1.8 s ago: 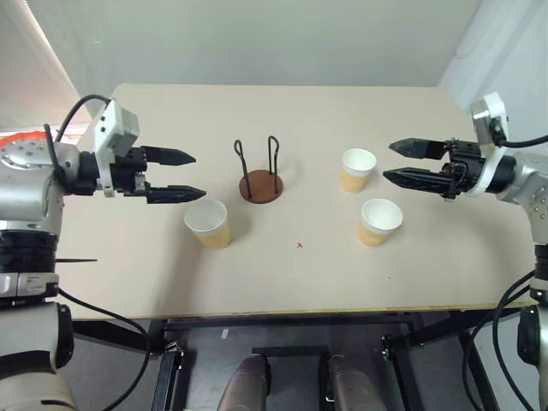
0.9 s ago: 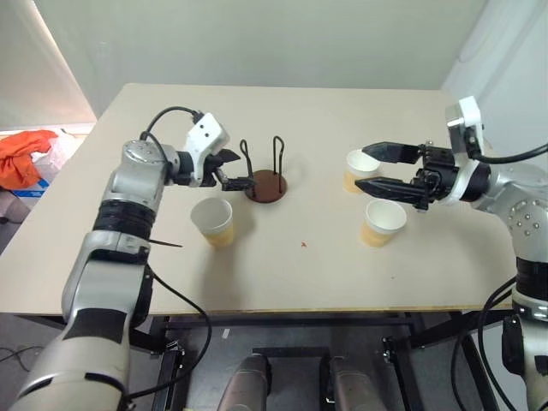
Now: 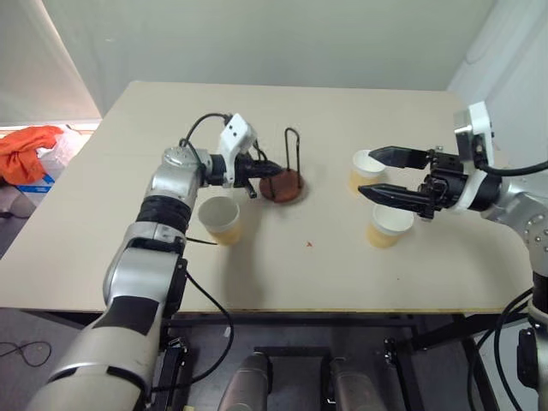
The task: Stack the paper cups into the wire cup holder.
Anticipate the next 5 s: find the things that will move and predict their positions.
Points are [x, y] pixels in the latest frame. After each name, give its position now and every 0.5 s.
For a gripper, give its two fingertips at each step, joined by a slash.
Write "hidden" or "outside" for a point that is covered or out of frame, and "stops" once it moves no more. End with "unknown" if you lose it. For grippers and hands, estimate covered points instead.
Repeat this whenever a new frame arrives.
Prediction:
wire cup holder with wooden base: [281, 176] [310, 223] [312, 238] [312, 247] [310, 247] [307, 248] [304, 250] stops
tan and white paper cup: [390, 225] [390, 225] [389, 225] [386, 224] [383, 226] [362, 214] [319, 193] [314, 210] [309, 228] [306, 241] [306, 240]
tan and white paper cup: [367, 172] [367, 172] [367, 172] [365, 172] [363, 171] [360, 171] [356, 171] [356, 172] [355, 172] [354, 173] [347, 170]
tan and white paper cup: [221, 221] [222, 221] [222, 221] [219, 221] [216, 223] [212, 224] [207, 226] stops
left gripper: [282, 168]/[283, 170] [309, 220]/[311, 223] [304, 223]/[309, 248] [281, 209]/[288, 251] [255, 193]/[261, 243] [238, 187]/[244, 240] [228, 189]/[235, 240] [224, 177]/[238, 224] [221, 165]/[240, 208] [217, 155]/[241, 195] [215, 153]/[239, 194]
right gripper: [367, 154]/[358, 188] [372, 199]/[370, 235] [379, 205]/[377, 241] [386, 216]/[384, 251] [383, 225]/[379, 245] [363, 215]/[358, 227] [324, 199]/[319, 212] [330, 186]/[327, 202] [337, 174]/[335, 193] [342, 167]/[341, 182] [342, 170]/[341, 175]

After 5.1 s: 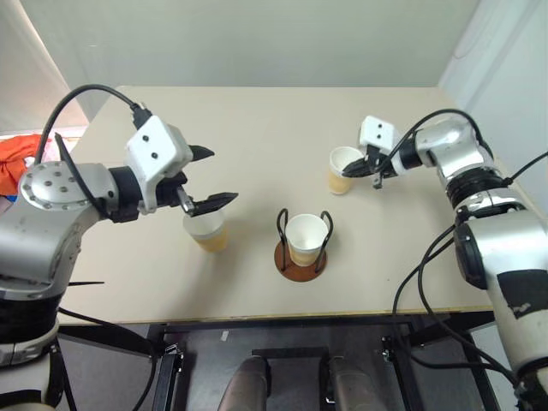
tan and white paper cup: [345, 170] [334, 175] [335, 176] [339, 174] [329, 136] [311, 190] [309, 212] [298, 234] [300, 235] [300, 235] [304, 233]
tan and white paper cup: [206, 227] [206, 227] [206, 227] [206, 227] [204, 230] [200, 229] [200, 229] [200, 229] [200, 228] [201, 224] [247, 153]
left gripper: [215, 153]/[239, 193] [218, 152]/[241, 193] [222, 154]/[244, 194] [221, 157]/[243, 197] [212, 168]/[230, 214] [220, 190]/[230, 241] [214, 190]/[225, 239] [199, 198]/[206, 244] [204, 218]/[201, 255] [207, 234]/[208, 244] [237, 160]/[251, 181]
right gripper: [342, 170]/[341, 175] [337, 134]/[340, 174] [334, 156]/[333, 190] [334, 173]/[332, 184] [342, 137]/[336, 150] [324, 194]/[322, 205] [318, 209]/[322, 227] [295, 190]/[318, 239] [277, 147]/[276, 195] [291, 143]/[286, 189] [380, 193]/[376, 238]

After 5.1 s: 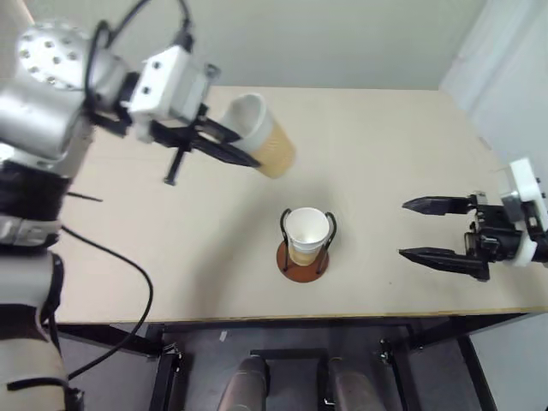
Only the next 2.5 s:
wire cup holder with wooden base: [304, 252] [309, 253] [316, 257] [318, 254] [317, 254] [313, 255]
tan and white paper cup: [305, 241] [311, 243] [320, 245] [322, 243] [321, 244] [315, 245]
tan and white paper cup: [306, 233] [312, 235] [321, 239] [323, 236] [322, 238] [316, 239]
tan and white paper cup: [259, 135] [313, 186] [314, 193] [319, 199] [324, 231] [318, 232]
left gripper: [244, 141]/[261, 165] [305, 193]/[307, 211] [304, 203]/[305, 218] [309, 210]/[309, 224] [311, 189]/[290, 214] [201, 159]/[201, 187]
right gripper: [402, 205]/[398, 251] [411, 207]/[398, 254] [420, 206]/[403, 252] [413, 205]/[397, 250] [401, 202]/[389, 245] [376, 190]/[378, 228]

